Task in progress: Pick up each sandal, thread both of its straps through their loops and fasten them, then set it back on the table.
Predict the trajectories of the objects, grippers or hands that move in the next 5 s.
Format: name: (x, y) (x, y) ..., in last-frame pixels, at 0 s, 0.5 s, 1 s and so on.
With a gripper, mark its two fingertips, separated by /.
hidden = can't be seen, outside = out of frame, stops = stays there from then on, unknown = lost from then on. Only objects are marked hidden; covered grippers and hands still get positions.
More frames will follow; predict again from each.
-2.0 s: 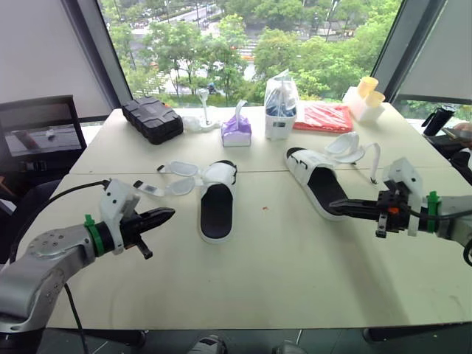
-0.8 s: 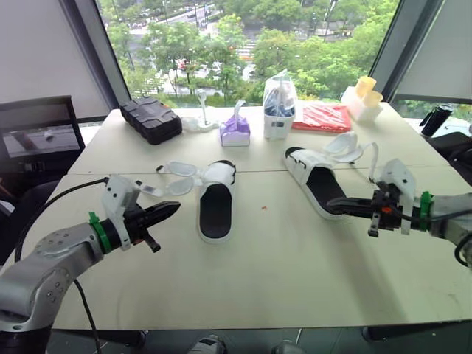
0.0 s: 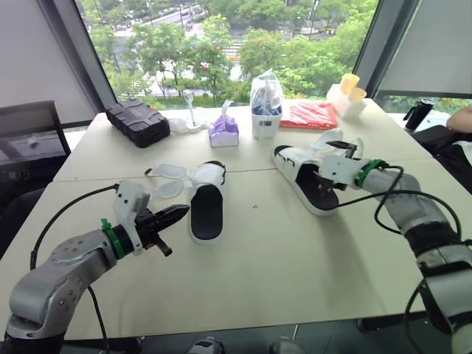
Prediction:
white sandal with black insole: (309, 176) (305, 175) (299, 174) (290, 194) (283, 233) (278, 247) (275, 249) (277, 249) (277, 249) (285, 249) (285, 249)
left gripper: (190, 206)/(190, 209) (190, 205)/(190, 208) (191, 205)/(191, 207) (195, 204)/(195, 207) (202, 205)/(202, 208) (203, 205)/(203, 207) (206, 207)/(206, 209) (208, 208)/(208, 210) (209, 238)/(209, 240) (237, 253)/(237, 255) (256, 255)/(256, 257)
right gripper: (311, 170)/(310, 184) (300, 148)/(298, 174) (291, 150)/(291, 165) (284, 178)/(286, 182) (281, 223)/(283, 226) (276, 239)/(277, 242) (269, 240)/(273, 244) (269, 222)/(281, 241) (293, 206)/(304, 236) (301, 184)/(298, 218) (302, 179)/(294, 207)

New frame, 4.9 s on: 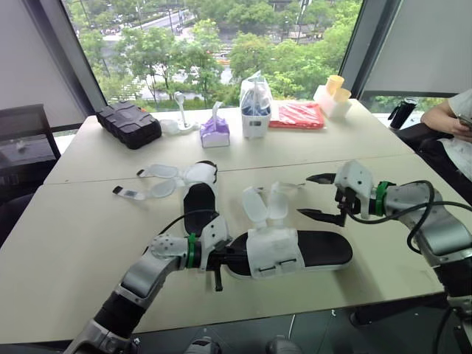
left gripper: (256, 255)/(256, 257) (258, 255)/(258, 257) (258, 255)/(258, 257) (259, 255)/(259, 257) (260, 256)/(260, 259) (260, 256)/(260, 258) (259, 256)/(259, 258) (260, 257)/(260, 260) (261, 260)/(261, 262) stops
right gripper: (305, 178)/(296, 209) (277, 186)/(279, 188) (264, 194)/(268, 197) (255, 172)/(261, 176) (257, 156)/(260, 159) (261, 205)/(263, 208) (266, 254)/(268, 257) (283, 274)/(297, 307) (294, 249)/(299, 299) (287, 275)/(283, 304) (278, 291)/(270, 306)

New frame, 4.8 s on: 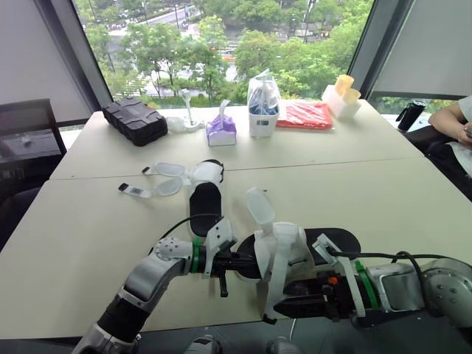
right gripper: (282, 290)/(273, 308) (272, 293)/(266, 304) (262, 296)/(260, 300) (281, 264)/(281, 267) (282, 226)/(282, 228) (280, 230)/(280, 232) (279, 233)/(279, 235) (280, 234)/(280, 236) (284, 241)/(284, 243) (286, 248)/(286, 250) (286, 256)/(286, 258)

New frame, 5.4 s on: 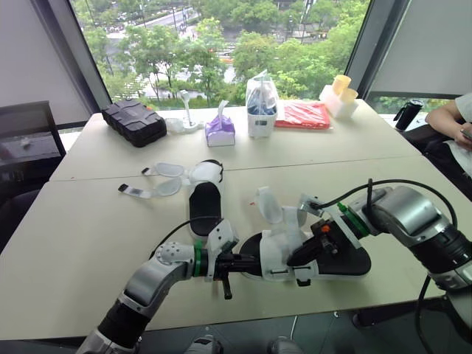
white sandal with black insole: (302, 254) (301, 254) (302, 254) (304, 255) (304, 255) (304, 255) (304, 255) (304, 257) (306, 260) (308, 267) (308, 270)
right gripper: (287, 263)/(287, 265) (287, 263)/(287, 265) (291, 263)/(291, 265) (293, 265)/(292, 268) (302, 269)/(301, 279) (319, 272)/(319, 291) (312, 282)/(306, 302) (302, 284)/(299, 294) (301, 305)/(299, 308) (313, 348)/(312, 351) (314, 350)/(313, 351)

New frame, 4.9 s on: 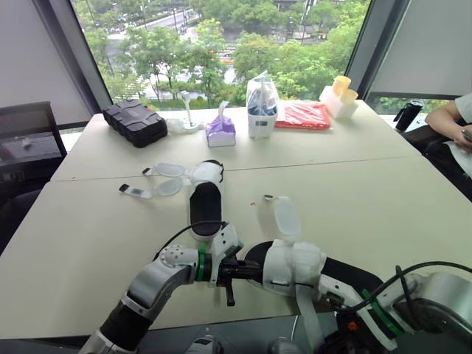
white sandal with black insole: (309, 271) (304, 264) (300, 258) (303, 257) (301, 254) (299, 250) (296, 242) (294, 231) stops
right gripper: (316, 353)/(316, 353) (305, 335)/(304, 338) (317, 320)/(317, 323) (322, 321)/(322, 324) (318, 297)/(318, 300) (303, 270)/(303, 273) (291, 248)/(291, 251) (280, 222)/(281, 225) (278, 213)/(279, 216) (278, 210)/(280, 212) (305, 192)/(294, 205)

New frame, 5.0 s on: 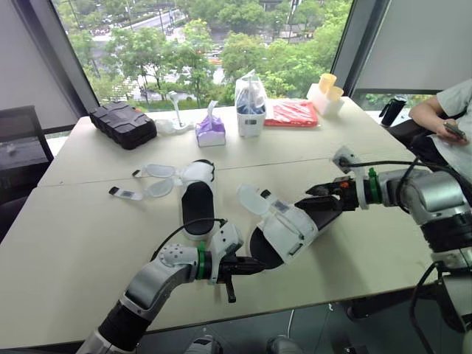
white sandal with black insole: (294, 229) (294, 229) (291, 235) (291, 235) (292, 236) stops
left gripper: (267, 265)/(267, 267) (263, 257)/(263, 260) (260, 234)/(260, 236) (262, 233)/(262, 235) (269, 236)/(269, 238) (269, 239)/(269, 241) (274, 239)/(274, 241) stops
right gripper: (305, 192)/(294, 205) (313, 203)/(304, 223) (301, 207)/(299, 230) (300, 209)/(299, 232) (302, 209)/(299, 232) (300, 210)/(297, 234) (299, 210)/(296, 234) (307, 206)/(300, 225) (309, 185)/(297, 196) (285, 195)/(273, 202) (275, 199)/(270, 205)

